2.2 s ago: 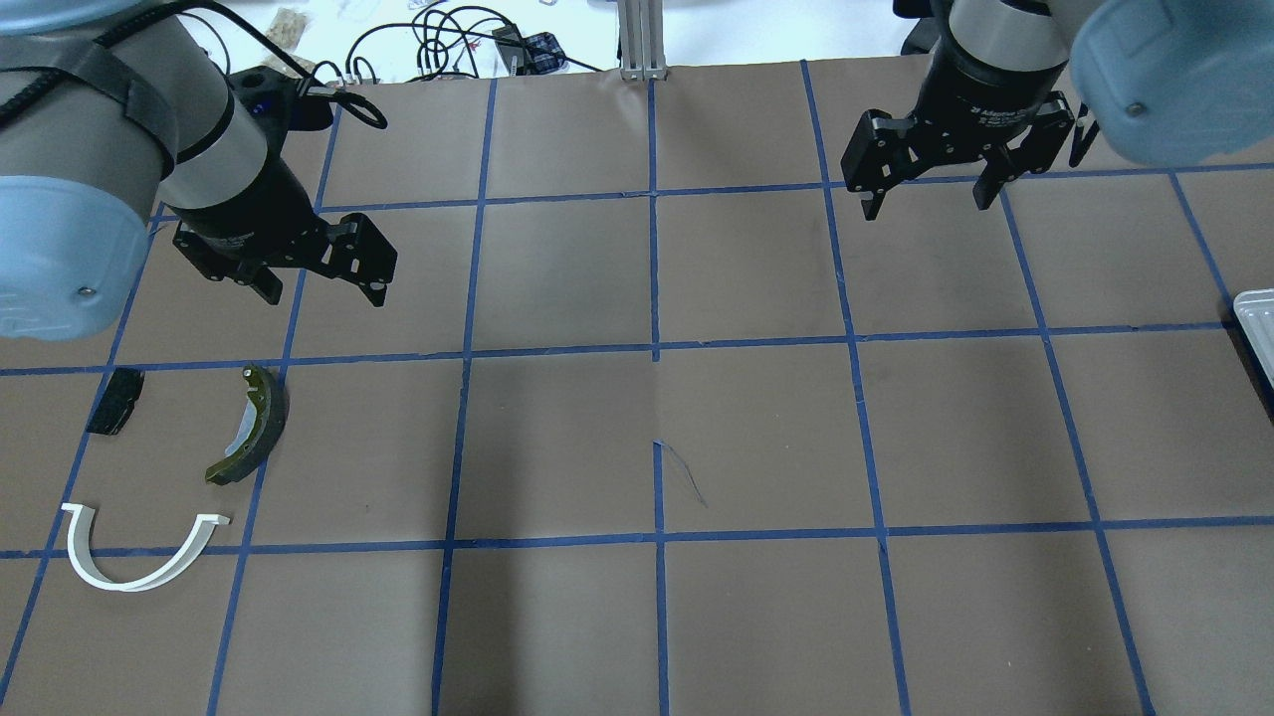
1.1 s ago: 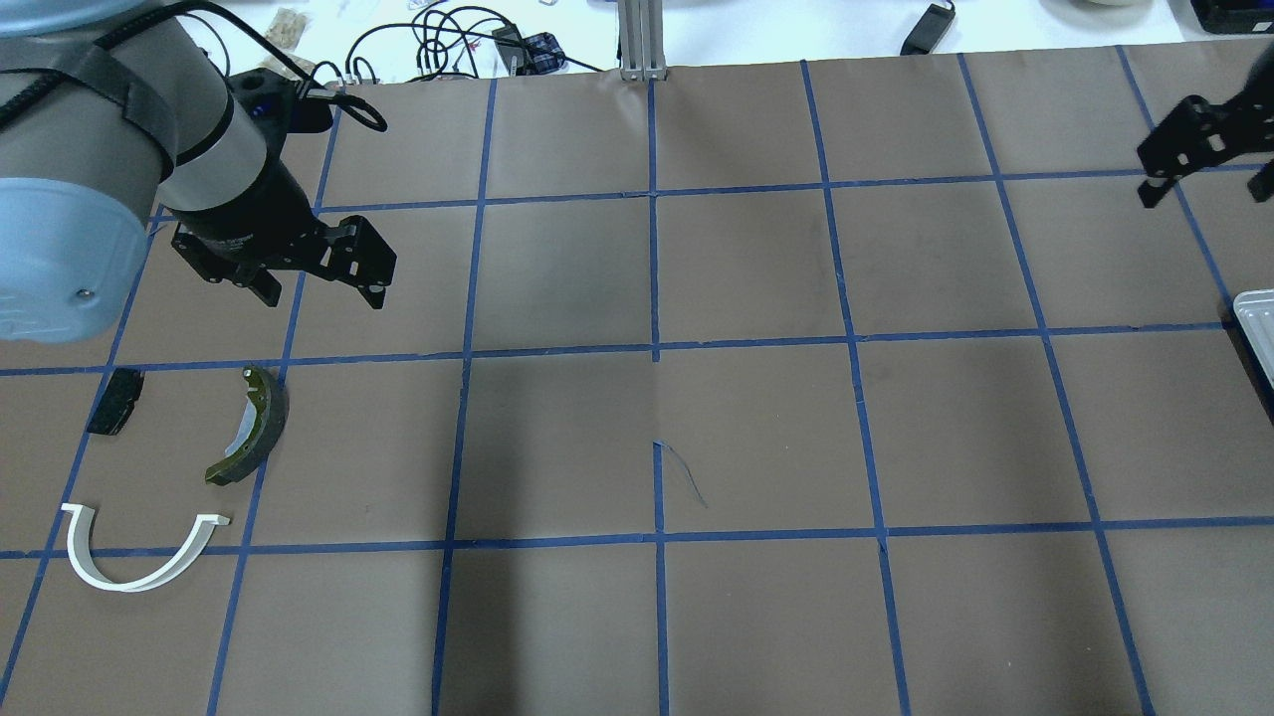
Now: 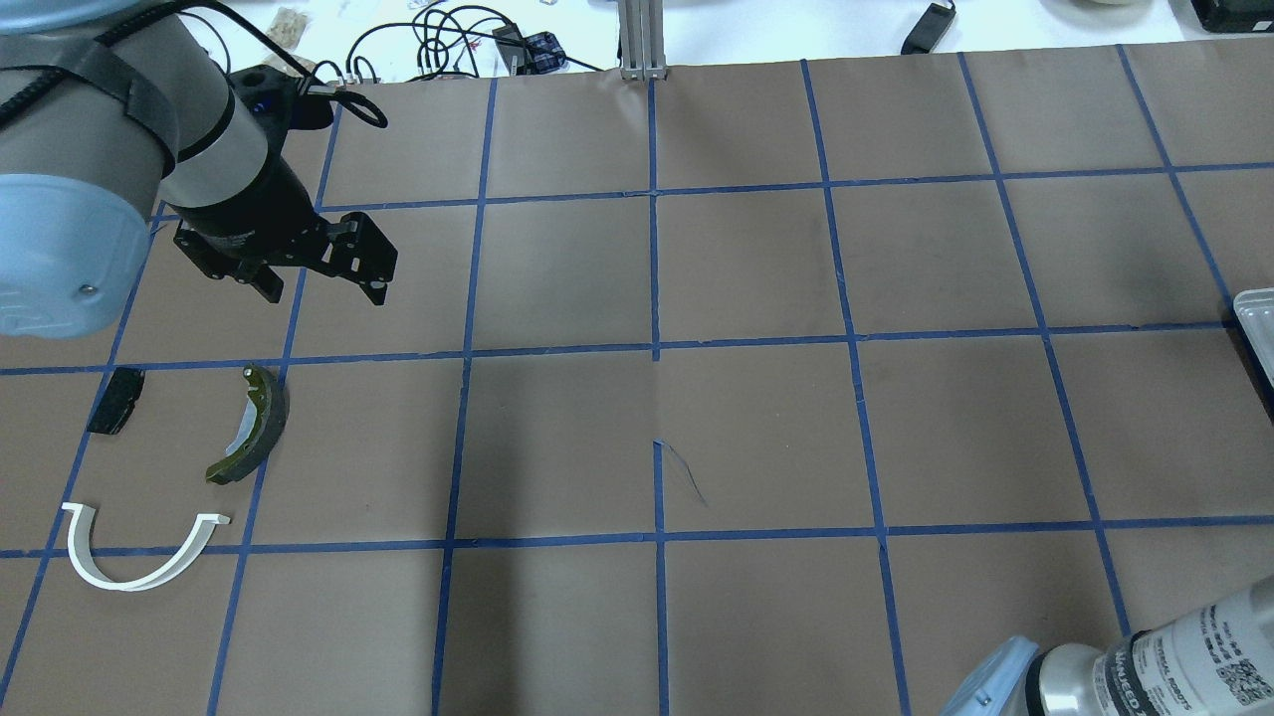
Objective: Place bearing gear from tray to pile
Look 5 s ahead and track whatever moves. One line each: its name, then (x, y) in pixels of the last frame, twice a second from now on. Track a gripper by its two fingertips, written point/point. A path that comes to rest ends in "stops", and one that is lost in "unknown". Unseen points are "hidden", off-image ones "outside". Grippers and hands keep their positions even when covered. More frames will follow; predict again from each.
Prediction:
small black bearing gear: hidden hidden hidden hidden hidden hidden hidden (1015, 247) (791, 281) (646, 357) (607, 396)
robot's right gripper: outside outside outside outside outside outside outside (1063, 236)/(1085, 234) (791, 277)/(811, 278) (641, 357)/(659, 360) (629, 356)/(667, 360)

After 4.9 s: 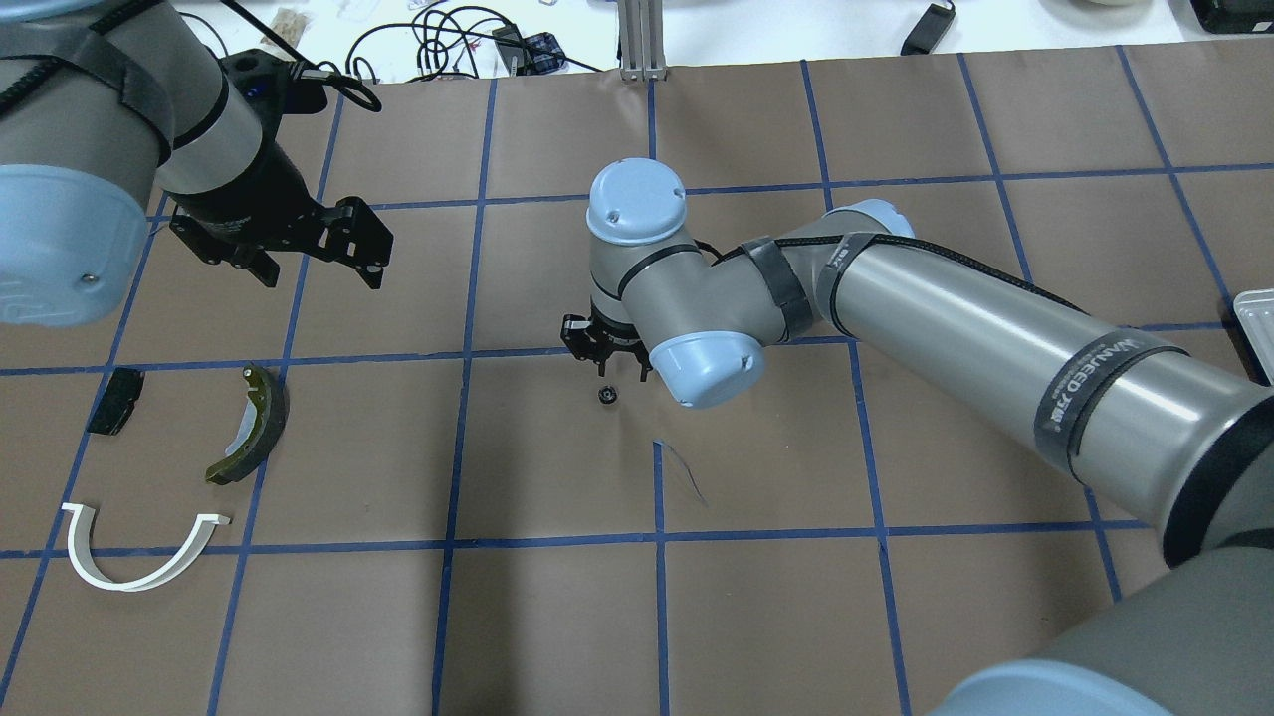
small black bearing gear: (607, 396) (607, 396) (607, 396) (607, 396) (607, 396) (607, 396) (604, 396) (602, 396) (593, 384) (492, 305) (333, 246)
robot's left gripper: (282, 280)/(376, 281) (337, 280)/(424, 278) (451, 309)/(530, 306) (527, 339)/(599, 334) (560, 367)/(620, 364) (571, 380)/(622, 377) (573, 390)/(623, 387) (582, 401)/(614, 400) (585, 389)/(603, 389) (486, 304)/(504, 305) (327, 252)/(346, 254)
robot's right gripper: (624, 363)/(659, 367) (757, 275)/(829, 264) (961, 246)/(1030, 217) (1192, 277)/(1246, 229) outside outside outside outside outside stops

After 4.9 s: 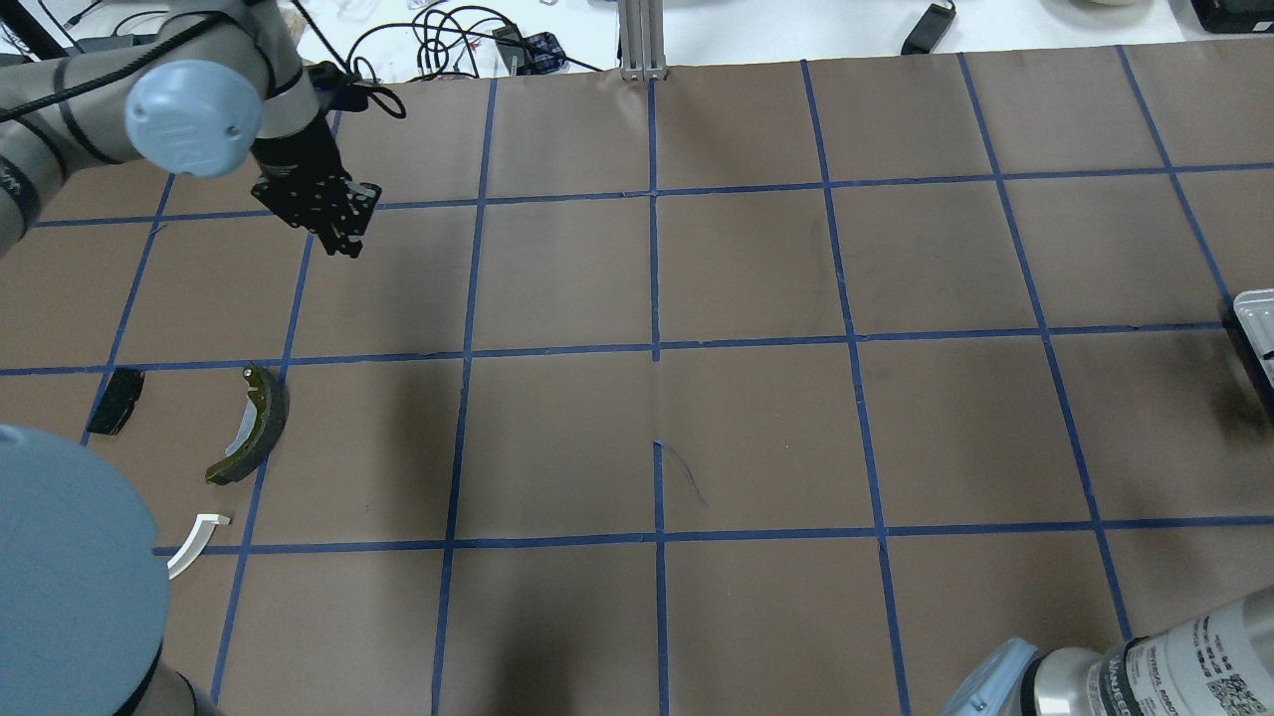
small black bearing gear: (344, 245) (251, 268) (185, 308) (186, 351) (182, 384) (182, 397) (185, 405) (195, 411) (203, 420) stops
small black bearing gear: hidden hidden hidden hidden hidden (1046, 296) (849, 304) (664, 339) (595, 392) stops
robot's left gripper: (342, 253)/(361, 255) (229, 270)/(247, 272) (179, 315)/(195, 317) (184, 353)/(199, 355) (177, 391)/(192, 393) (176, 403)/(191, 404) (179, 410)/(193, 411) (189, 418)/(204, 419) (180, 407)/(217, 410) (200, 330)/(260, 335) (295, 263)/(367, 264)
robot's right gripper: outside outside outside outside (1269, 326)/(1270, 307) (1063, 283)/(1069, 267) (848, 287)/(860, 275) (685, 335)/(701, 326) (621, 375)/(654, 364) (662, 291)/(733, 267) (804, 162)/(895, 142)

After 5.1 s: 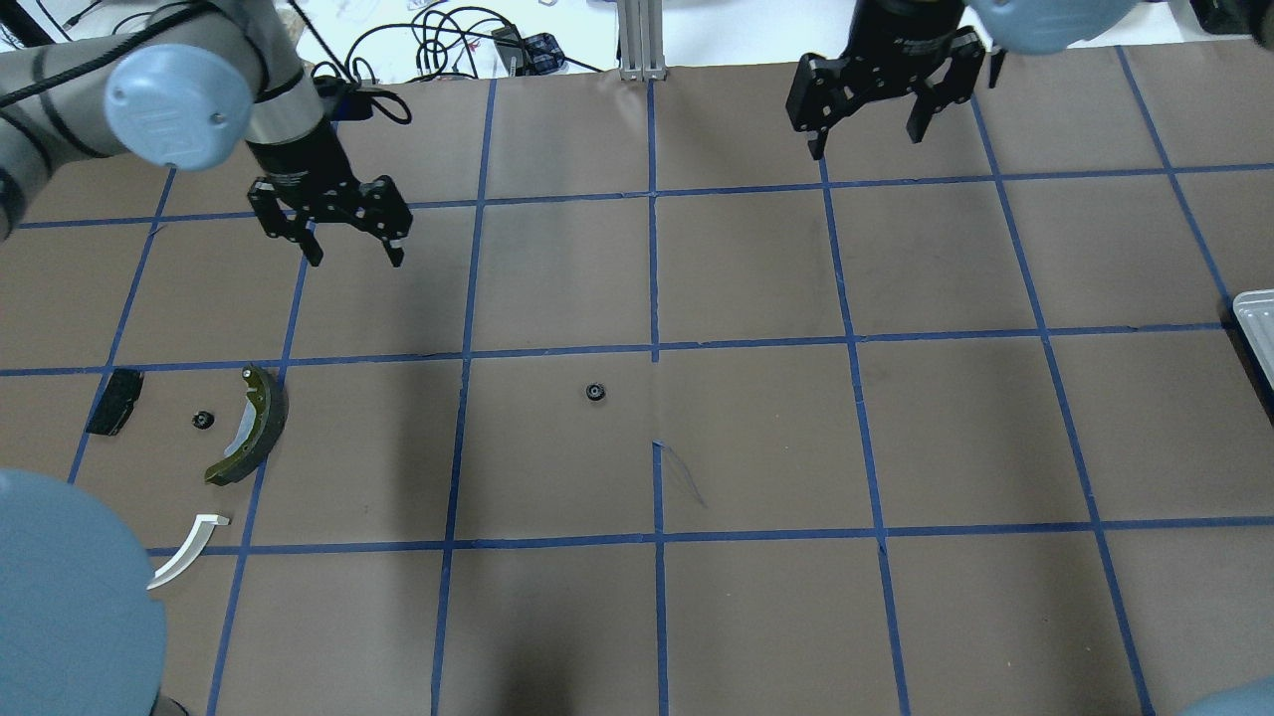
robot's left gripper: (323, 263)/(397, 263) (476, 304)/(550, 295) (537, 364)/(607, 352) (559, 390)/(618, 380) (573, 399)/(614, 392) (574, 409)/(612, 403) (590, 400)/(590, 400) (572, 368)/(572, 368) (564, 372)/(588, 368) (543, 381)/(610, 368) (561, 392)/(608, 384)
robot's right gripper: (825, 149)/(919, 131) (880, 151)/(983, 137) (890, 178)/(993, 166) stops

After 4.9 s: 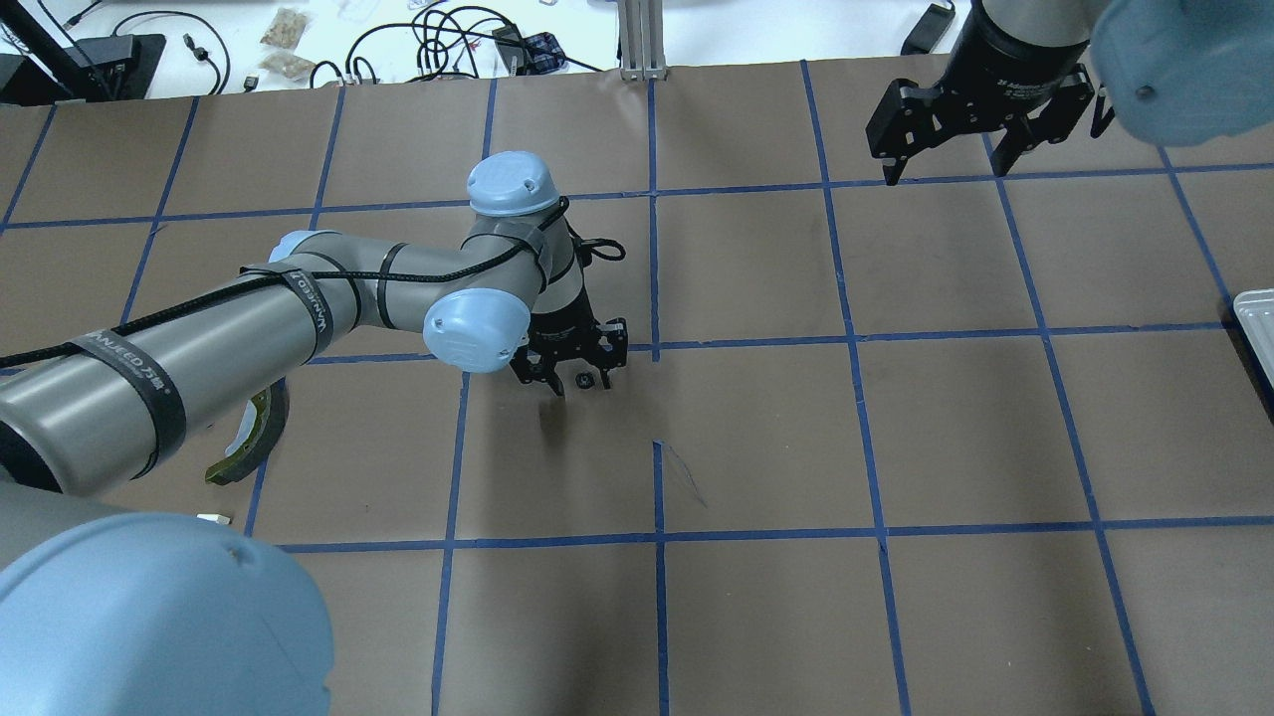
small black bearing gear: (583, 380) (579, 373) (546, 331) (384, 280) (228, 311) (148, 368) (156, 401) (168, 414) (174, 419) stops
robot's left gripper: (558, 391)/(608, 382) (577, 388)/(599, 384) (540, 343)/(562, 340) (381, 290)/(403, 289) (200, 324)/(221, 325) (141, 380)/(161, 380) (153, 416)/(172, 416) (163, 426)/(182, 425) (166, 429)/(185, 428) (162, 427)/(187, 426) (138, 407)/(186, 406)

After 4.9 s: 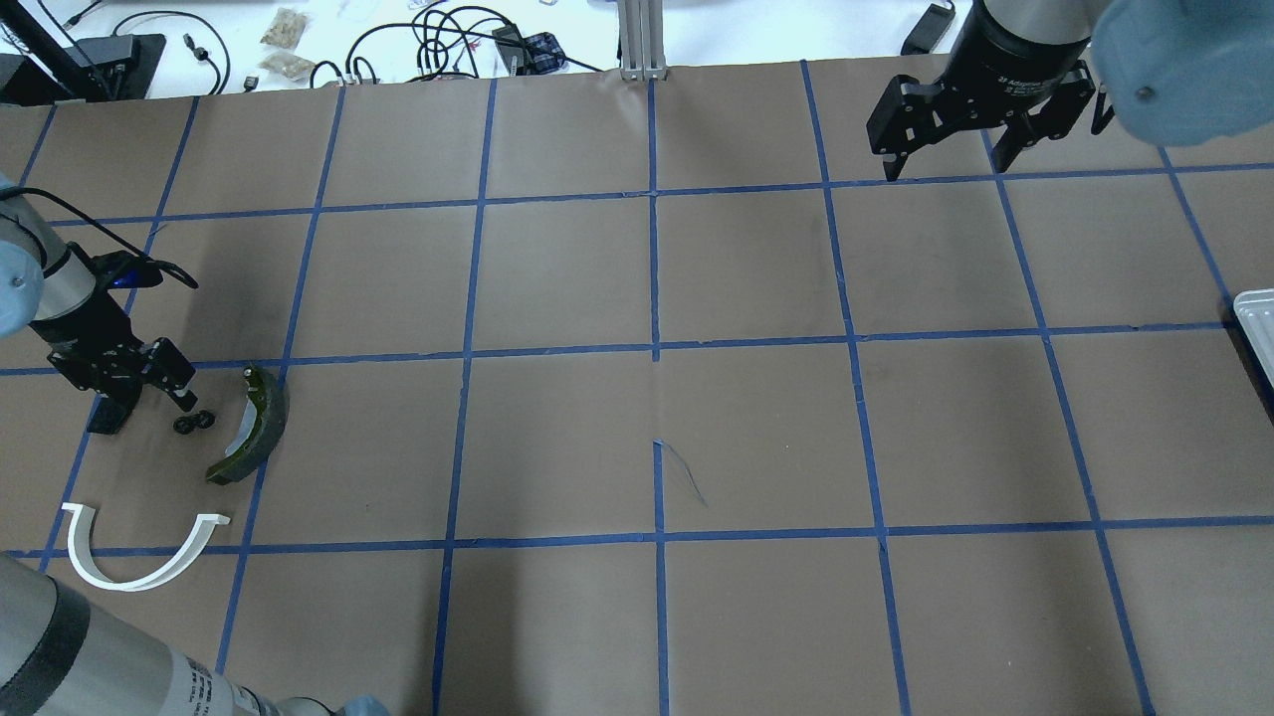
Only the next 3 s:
robot's left gripper: (144, 412)/(187, 411) (99, 322)/(167, 324) (136, 204)/(220, 212) (263, 199)/(355, 203) (296, 245)/(390, 252) (254, 275)/(353, 283) (267, 281)/(365, 287)

